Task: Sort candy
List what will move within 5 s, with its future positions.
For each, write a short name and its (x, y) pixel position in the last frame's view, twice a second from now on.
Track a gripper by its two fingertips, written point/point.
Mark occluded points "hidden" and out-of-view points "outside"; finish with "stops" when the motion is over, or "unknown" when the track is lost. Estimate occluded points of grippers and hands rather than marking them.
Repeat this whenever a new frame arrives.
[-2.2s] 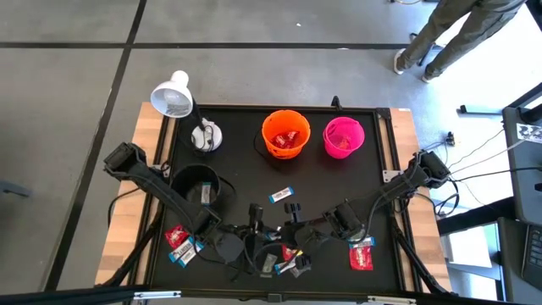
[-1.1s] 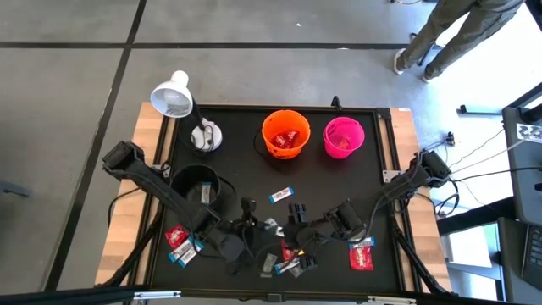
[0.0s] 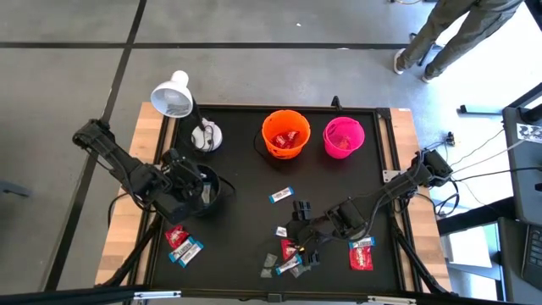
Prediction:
blue and white candy bar: (200, 179) (204, 180) hidden (195, 195) stops
grey translucent candy packet: hidden hidden hidden hidden hidden hidden hidden hidden (339, 233) (341, 189) (342, 145)
left gripper: (198, 178)/(202, 181) (194, 175)/(205, 188) (192, 190)/(201, 209) (218, 224)/(218, 244) (240, 228)/(235, 246) (247, 224)/(238, 241) (248, 224)/(238, 240) (248, 224)/(238, 240) (249, 220)/(240, 236) stops
right gripper: (279, 225)/(285, 242) (291, 223)/(297, 240) (318, 222)/(321, 241) (338, 228)/(337, 248) (347, 226)/(346, 244) (349, 225)/(348, 240) (347, 228)/(347, 238) (345, 231)/(345, 236) (340, 231)/(340, 236) (341, 188)/(340, 192) (342, 144)/(341, 148)

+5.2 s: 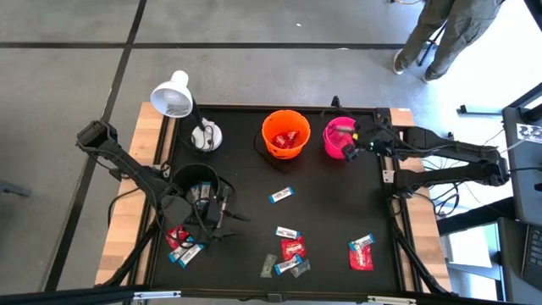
grey translucent candy packet: (343, 128) (340, 136) (339, 139) stops
blue and white candy bar: (362, 242) (362, 242) (362, 242) (362, 242) hidden hidden hidden hidden (315, 230) (300, 223) (287, 216)
left gripper: (251, 219)/(241, 235) (251, 219)/(241, 235) (251, 219)/(241, 235) (251, 219)/(241, 235) (251, 220)/(241, 235) (251, 222)/(242, 237) (252, 223)/(242, 237) (252, 222)/(243, 237) (252, 221)/(243, 236) (252, 219)/(244, 234) (259, 215)/(251, 230)
right gripper: (342, 126)/(341, 130) (338, 121)/(335, 138) (341, 171)/(340, 188) (345, 218)/(345, 236) (348, 237)/(352, 254) (350, 240)/(354, 255) (348, 241)/(350, 248) (334, 236)/(336, 241) (318, 230)/(319, 234) (301, 221)/(302, 225) (289, 213)/(290, 218)

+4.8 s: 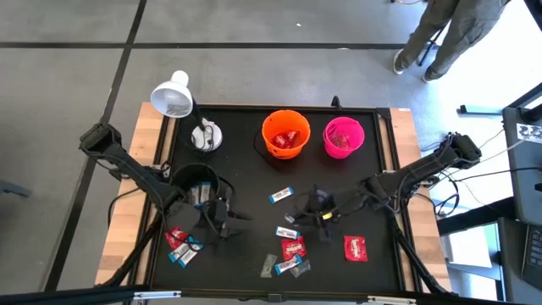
blue and white candy bar: (290, 218) (283, 213) (280, 215) (277, 217) (274, 216) (270, 212) (223, 185) (204, 187) stops
left gripper: (252, 218)/(244, 233) (267, 211)/(260, 227) (272, 212)/(266, 227) (277, 214)/(272, 227) (276, 213)/(272, 223) (270, 210)/(269, 215) (222, 184)/(223, 189) (203, 185)/(205, 189) (194, 184)/(200, 193) (193, 198)/(202, 213) (190, 238)/(202, 251)
right gripper: (292, 216)/(293, 220) (286, 210)/(287, 215) (283, 212)/(284, 217) (280, 215)/(281, 219) (282, 214)/(285, 221) (289, 211)/(294, 224) (300, 214)/(306, 228) (303, 212)/(309, 227) (305, 212)/(311, 226) (303, 213)/(309, 227) (300, 217)/(305, 232)

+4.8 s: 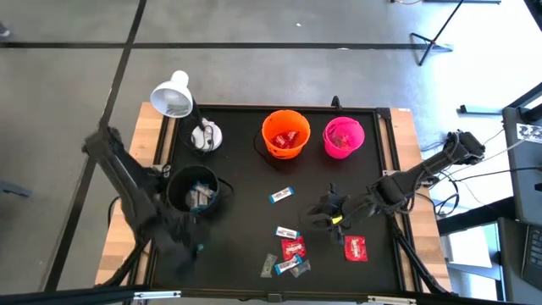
blue and white candy bar: (191, 253) (191, 253) hidden hidden (197, 260) (204, 255) (202, 230) (199, 199) (196, 184) (196, 194) (196, 200)
left gripper: (191, 232)/(202, 247) (188, 248)/(202, 260) (186, 248)/(200, 260) (187, 250)/(199, 260) (193, 257)/(197, 262) (199, 255)/(203, 259) (198, 230)/(202, 234) (195, 199)/(198, 203) (191, 180)/(196, 186) (185, 180)/(195, 190) (175, 194)/(188, 206)

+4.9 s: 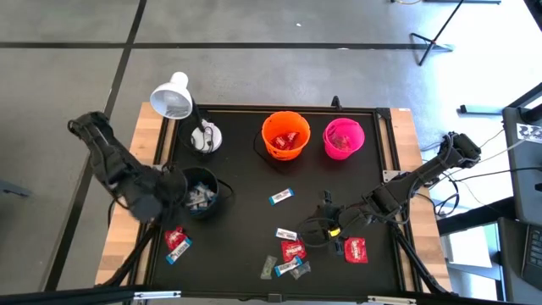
blue and white candy bar: (179, 250) (179, 250) (179, 250) hidden (181, 253) (182, 259) (184, 261) (185, 263) stops
red candy packet: (175, 238) hidden (175, 238) (175, 238) (175, 238) hidden hidden (180, 252) stops
left gripper: (177, 182)/(190, 195) (168, 240)/(182, 252) (169, 246)/(185, 258) (172, 243)/(187, 256) (175, 247)/(186, 257) (178, 254)/(184, 261) (175, 255)/(185, 265) (172, 255)/(187, 268) (174, 256)/(187, 269) (175, 257)/(188, 269) (179, 258)/(191, 268)

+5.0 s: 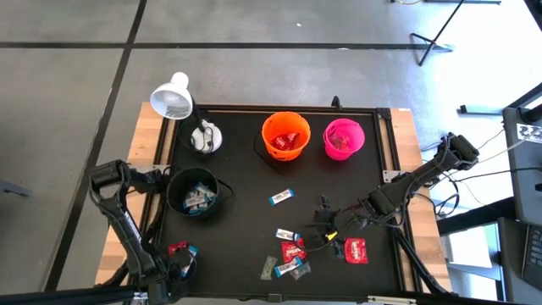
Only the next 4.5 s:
blue and white candy bar: (188, 262) (188, 261) (196, 252) (196, 252) (196, 252) (194, 252) (196, 250) (201, 247) (207, 250) (218, 244)
left gripper: (179, 258)/(191, 268) (179, 256)/(192, 265) (181, 256)/(196, 263) (184, 252)/(200, 260) (185, 251)/(201, 258) (187, 251)/(200, 257) (191, 252)/(200, 255) (196, 252)/(202, 254) (201, 252)/(204, 255) (212, 246)/(215, 250)

